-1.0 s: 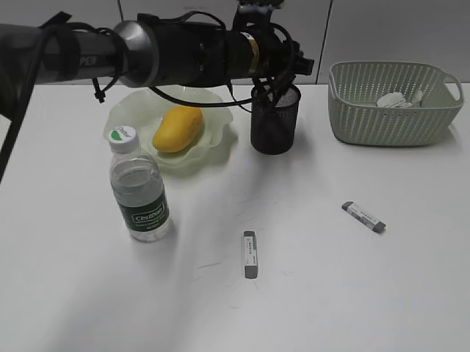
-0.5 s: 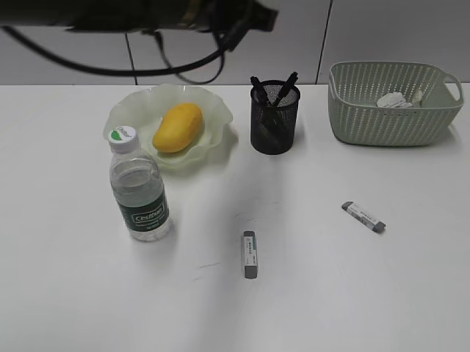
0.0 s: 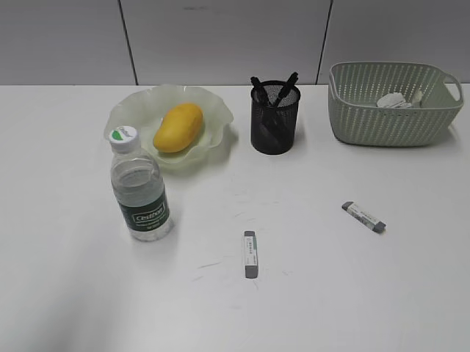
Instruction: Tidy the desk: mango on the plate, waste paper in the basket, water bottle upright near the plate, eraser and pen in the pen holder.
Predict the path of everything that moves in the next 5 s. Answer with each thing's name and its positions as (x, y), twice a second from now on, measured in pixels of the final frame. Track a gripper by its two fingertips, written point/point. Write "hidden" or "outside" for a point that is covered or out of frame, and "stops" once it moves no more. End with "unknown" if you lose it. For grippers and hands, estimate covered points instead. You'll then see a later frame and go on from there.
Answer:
grey and white eraser: (363, 217) (363, 217) (363, 217) (363, 217) (363, 217) (334, 101) (299, 52) hidden hidden hidden hidden
robot's left gripper: outside outside outside outside outside outside outside outside outside outside (250, 180)/(269, 190)
robot's right gripper: outside outside outside (372, 198)/(399, 186) (350, 213)/(368, 203) (335, 38)/(346, 35) (284, 40)/(293, 38) (296, 48)/(326, 45) (411, 127)/(447, 118) outside outside

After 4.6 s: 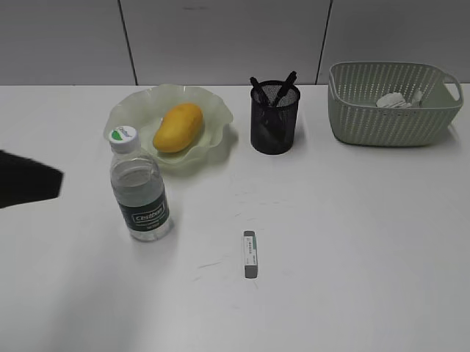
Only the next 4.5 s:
grey and white eraser: (250, 254) (250, 254) (250, 254) (277, 210) (283, 56) hidden hidden hidden hidden hidden
robot's left gripper: (40, 175)/(55, 182) (266, 201)/(286, 210) (241, 235)/(269, 244) (276, 203)/(286, 206) (284, 34)/(292, 34) (261, 51)/(285, 54) outside/(233, 5) outside outside outside

